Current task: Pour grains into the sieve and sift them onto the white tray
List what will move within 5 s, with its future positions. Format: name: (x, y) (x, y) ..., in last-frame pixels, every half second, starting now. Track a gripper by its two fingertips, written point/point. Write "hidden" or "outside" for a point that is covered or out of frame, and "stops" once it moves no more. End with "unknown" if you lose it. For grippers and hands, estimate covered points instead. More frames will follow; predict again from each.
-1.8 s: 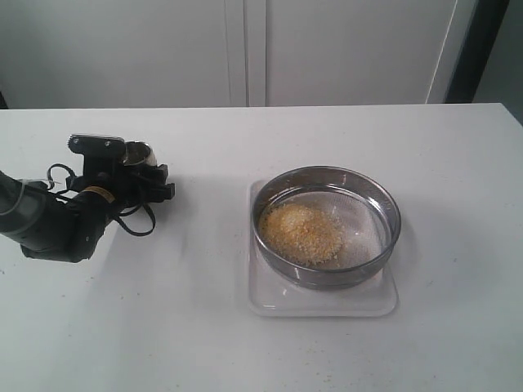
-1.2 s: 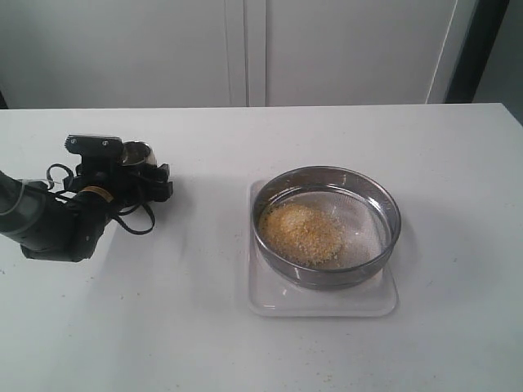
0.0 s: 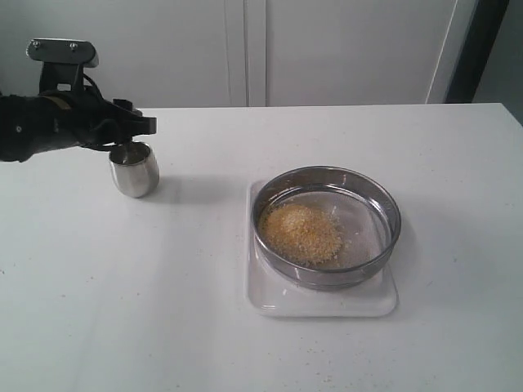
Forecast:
robot's left gripper: (110, 114)/(143, 112) (106, 153)/(109, 153) (27, 217)/(31, 217) outside outside outside outside stops

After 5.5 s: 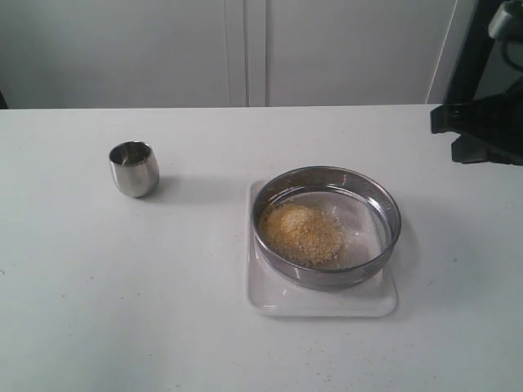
robot's right gripper: (455, 155)/(455, 155) (410, 174)/(410, 174) (407, 190)/(407, 190) (401, 197)/(402, 197) (396, 207)/(400, 206) (379, 207)/(413, 206) (375, 228)/(408, 227) (376, 233)/(394, 233) (379, 231)/(386, 231) (381, 226)/(387, 226) (375, 230)/(378, 231)

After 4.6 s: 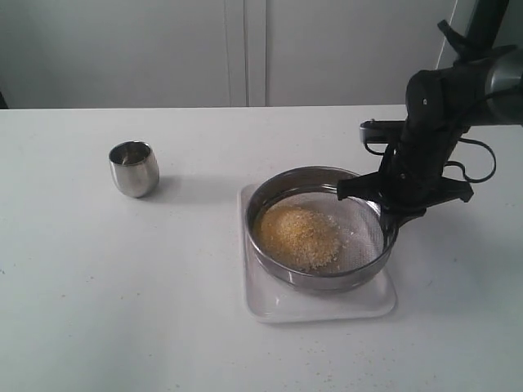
round metal sieve: (322, 229) (319, 224) (321, 229) (317, 229) (313, 219) (311, 214) (310, 212) (310, 214) (310, 215) (311, 215) (307, 203)
robot's right gripper: (383, 227)/(386, 227) (375, 230)/(378, 230) (382, 223)/(385, 223) (380, 230)/(383, 230) (363, 216)/(366, 216) (366, 208)/(369, 208) (388, 234)/(391, 233) (382, 220)/(385, 220) (376, 216)/(380, 216) (377, 210)/(380, 210) (367, 197)/(370, 197)

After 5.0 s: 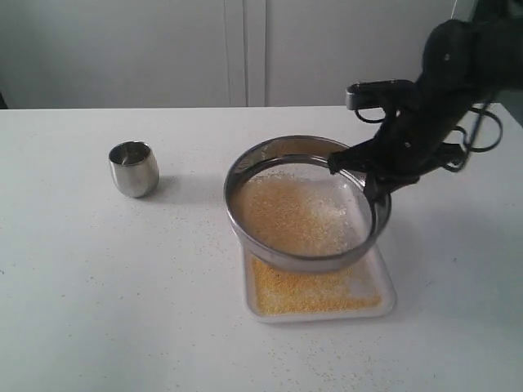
round metal sieve: (307, 203) (322, 226) (323, 241) (316, 215) (318, 206) (320, 216) (318, 218) (316, 220) (319, 216) (323, 212) (313, 197)
robot's right gripper: (367, 197)/(370, 197) (370, 210)/(373, 210) (367, 214)/(370, 214) (392, 217)/(395, 217) (376, 209)/(379, 209) (394, 217)/(398, 218) (392, 226)/(395, 226) (363, 224)/(365, 225) (367, 198)/(370, 198) (368, 198)/(371, 198) (402, 220)/(406, 220)

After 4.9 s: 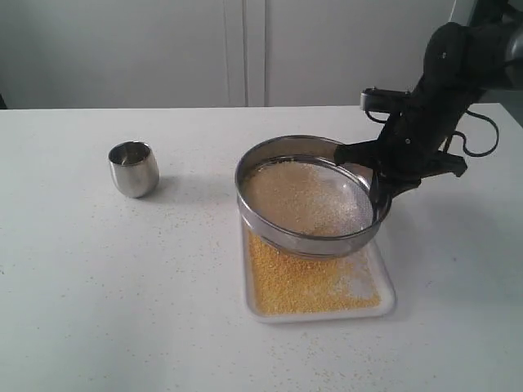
round metal sieve: (313, 197) (311, 200) (312, 205) (319, 212) (321, 218) (321, 212) (323, 200) (311, 207) (276, 208) (234, 215) (195, 241)
robot's right gripper: (378, 204)/(381, 204) (380, 224)/(383, 224) (393, 224)/(396, 224) (376, 212)/(379, 212) (381, 211)/(385, 211) (382, 207)/(385, 207) (388, 198)/(392, 199) (376, 201)/(379, 201) (345, 204)/(349, 204) (297, 187)/(300, 187) (238, 209)/(241, 208)

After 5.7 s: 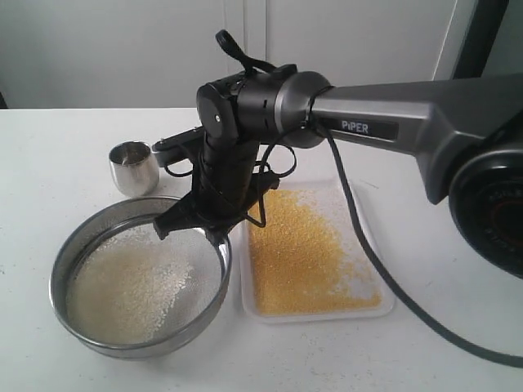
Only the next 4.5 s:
round metal sieve: (141, 277) (141, 283) (141, 289) stops
robot's right gripper: (209, 238)/(212, 237) (207, 247)/(210, 245) (206, 255)/(209, 253) (186, 259)/(222, 244) (190, 238)/(216, 228) (219, 214)/(219, 214) (287, 196)/(287, 196) (385, 180)/(385, 180) (479, 186)/(479, 186) (486, 181)/(486, 181)

